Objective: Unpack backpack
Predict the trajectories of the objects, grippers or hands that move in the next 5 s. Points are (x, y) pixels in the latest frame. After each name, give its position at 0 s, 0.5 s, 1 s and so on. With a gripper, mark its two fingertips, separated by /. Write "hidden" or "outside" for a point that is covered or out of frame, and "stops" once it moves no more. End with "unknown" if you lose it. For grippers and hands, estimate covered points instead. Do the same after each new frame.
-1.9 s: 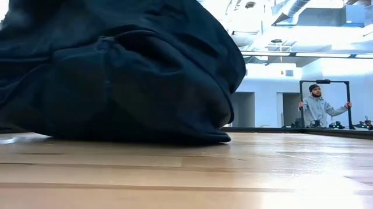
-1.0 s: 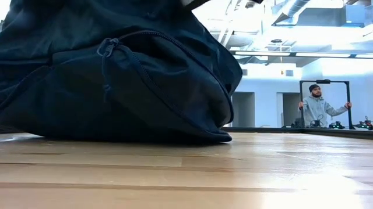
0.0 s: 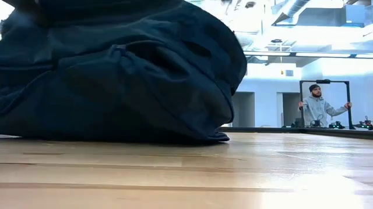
dark navy backpack: (114, 70) (113, 71) (112, 72) (112, 72) (112, 72) (112, 73) (114, 70) (121, 61) (116, 58) (111, 56) (109, 57)

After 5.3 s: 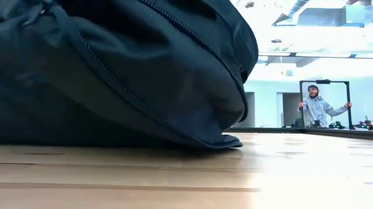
dark navy backpack: (111, 61) (111, 73) (114, 74) (115, 75) (115, 75) (114, 73) (107, 66) (98, 66) (92, 71) (85, 75) (83, 79)
right gripper: outside outside outside outside outside outside (243, 15)/(248, 17) (250, 28)/(255, 31) outside outside outside

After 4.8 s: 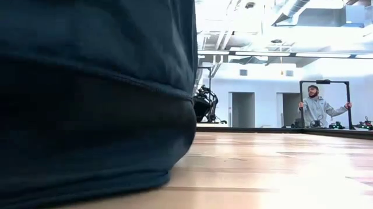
dark navy backpack: (82, 78) (84, 81) (89, 81) (100, 84) (103, 84) (104, 84) (105, 84) (110, 84) (125, 83) (139, 84) (139, 84)
right gripper: outside outside outside (228, 17)/(233, 23) (227, 24)/(233, 35) (224, 31)/(232, 50) (222, 39)/(232, 65) (230, 46)/(242, 67) (242, 35)/(251, 39) outside outside

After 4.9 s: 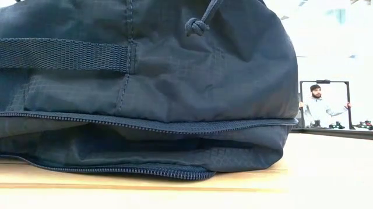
dark navy backpack: (139, 84) (139, 84) (140, 84) (142, 86) (149, 97) (154, 87) (145, 84) (138, 80) (135, 76) (134, 75) (131, 78)
left gripper: outside outside outside (131, 24)/(138, 16) (149, 60)/(155, 56) (171, 31)/(176, 26) (145, 20)/(151, 15) (129, 13)/(135, 9) outside outside outside
right gripper: outside outside outside outside outside (230, 31)/(233, 35) outside outside outside (324, 26)/(330, 29) outside

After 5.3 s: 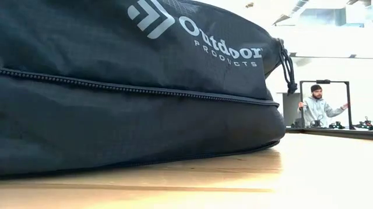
dark navy backpack: (128, 80) (129, 84) (131, 87) stops
right gripper: outside outside (212, 3)/(239, 44) (222, 7)/(247, 44) (238, 12)/(262, 46) (254, 18)/(276, 47) (281, 20)/(296, 55) (296, 26)/(305, 62) (302, 33)/(310, 69) (302, 41)/(312, 75) (302, 48)/(314, 81)

